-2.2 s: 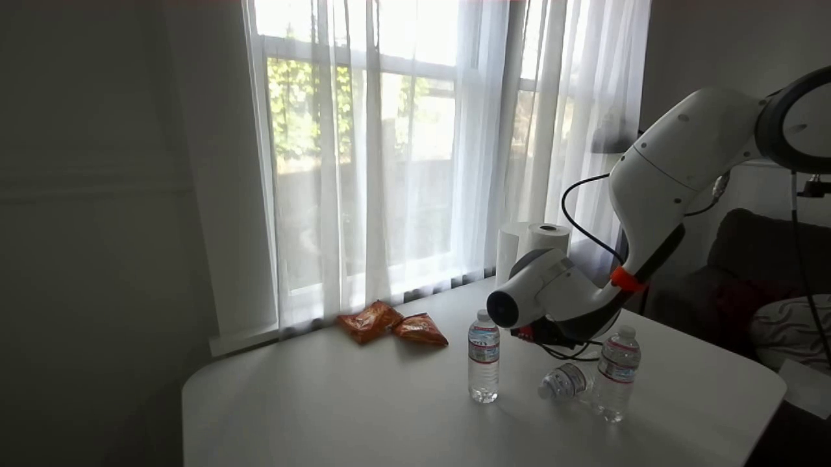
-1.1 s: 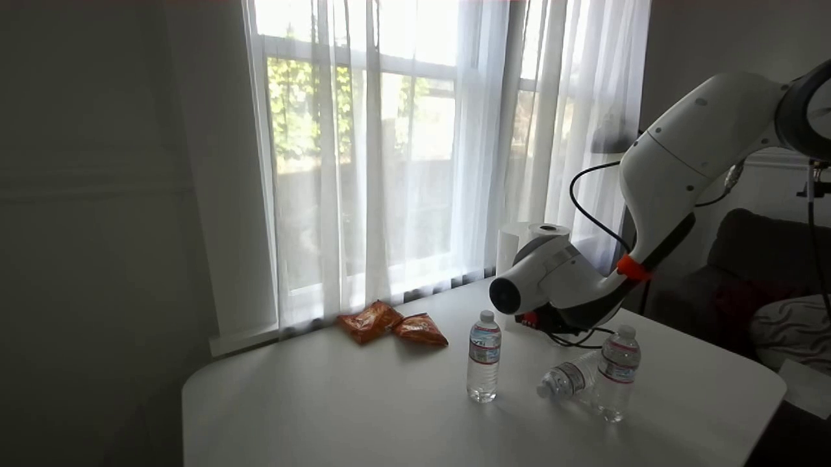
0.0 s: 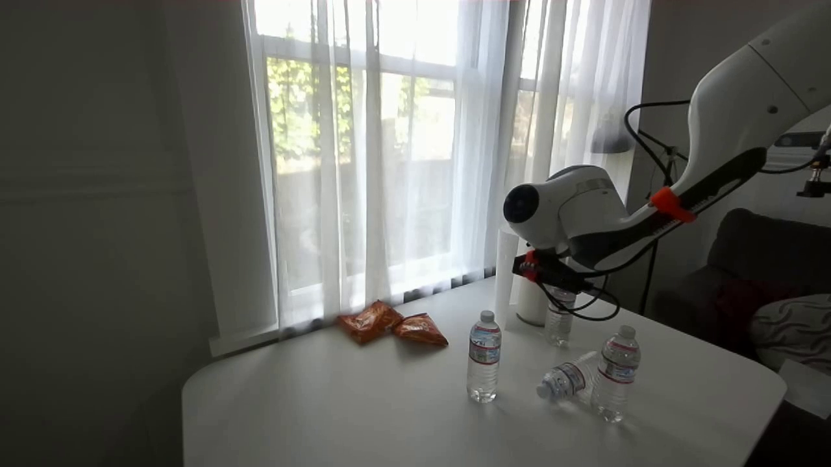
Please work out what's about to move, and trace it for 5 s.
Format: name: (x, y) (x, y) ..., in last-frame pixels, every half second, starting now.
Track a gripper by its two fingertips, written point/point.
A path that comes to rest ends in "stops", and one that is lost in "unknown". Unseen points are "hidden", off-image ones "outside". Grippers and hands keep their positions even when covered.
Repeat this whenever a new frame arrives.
gripper: (592, 260)/(556, 251) (579, 282)/(545, 267) (569, 314)/(536, 295) (571, 327)/(538, 309) (565, 341)/(532, 322) (559, 365)/(526, 345) (563, 376)/(529, 357) (562, 381)/(533, 364) (553, 378)/(541, 371) (546, 367)/(544, 366) (548, 367)/(538, 361)

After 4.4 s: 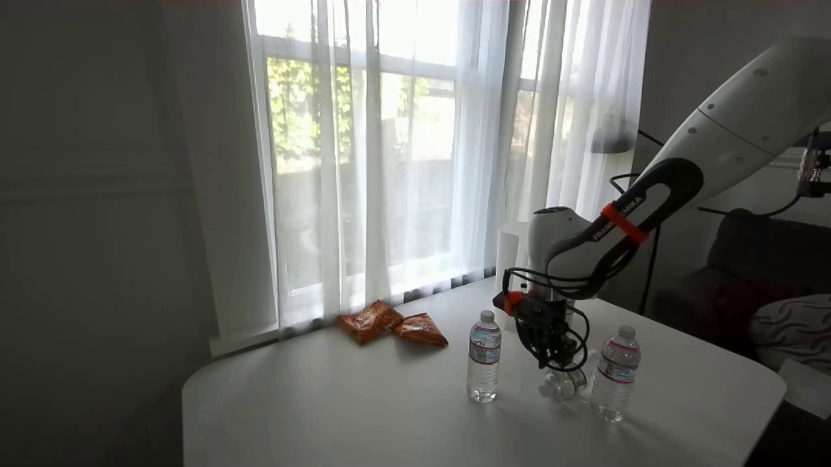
gripper: (546, 368)/(544, 367) (547, 366)/(541, 363) (555, 375)/(531, 361) (560, 379)/(528, 360) (558, 377)/(525, 359) (566, 382)/(530, 366) (574, 386)/(535, 372) (581, 389)/(541, 377) (577, 393)/(550, 385) (573, 389)/(553, 383) (573, 380)/(553, 374)

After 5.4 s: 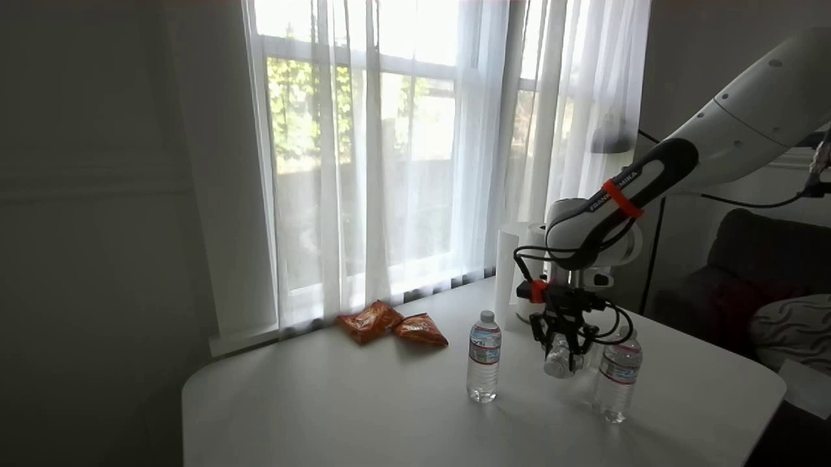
clear plastic water bottle: (565, 357) (565, 339) (561, 339) (555, 339) (549, 339) (544, 340) (539, 338) stops
gripper: (571, 369)/(551, 362) (567, 350)/(548, 342) (560, 345)/(542, 334) (546, 335)/(532, 322) (546, 341)/(532, 328) (540, 339)/(528, 326) (534, 334)/(524, 321) (532, 326)/(524, 315) (534, 325)/(526, 315) (538, 327)/(529, 315) (542, 326)/(533, 314)

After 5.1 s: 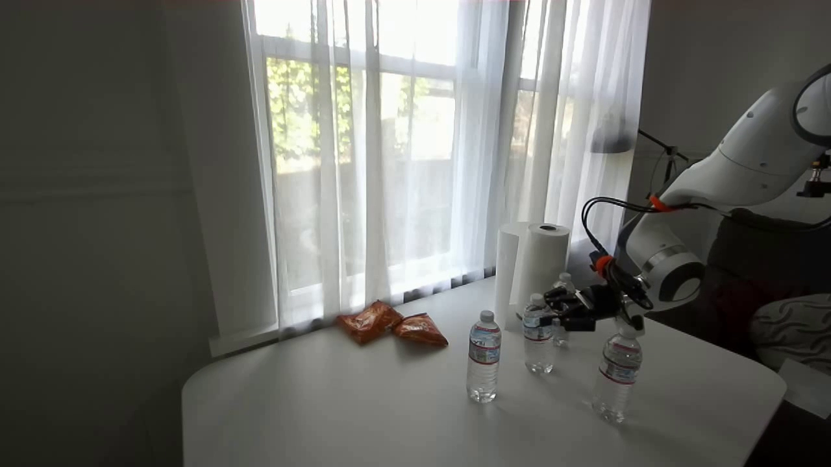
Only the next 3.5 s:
gripper: (542, 326)/(533, 314) (555, 331)/(538, 309) (559, 323)/(541, 301) (563, 319)/(542, 301) (567, 307)/(542, 290) (590, 286)/(554, 271) (612, 254)/(565, 244) (612, 228)/(563, 223)

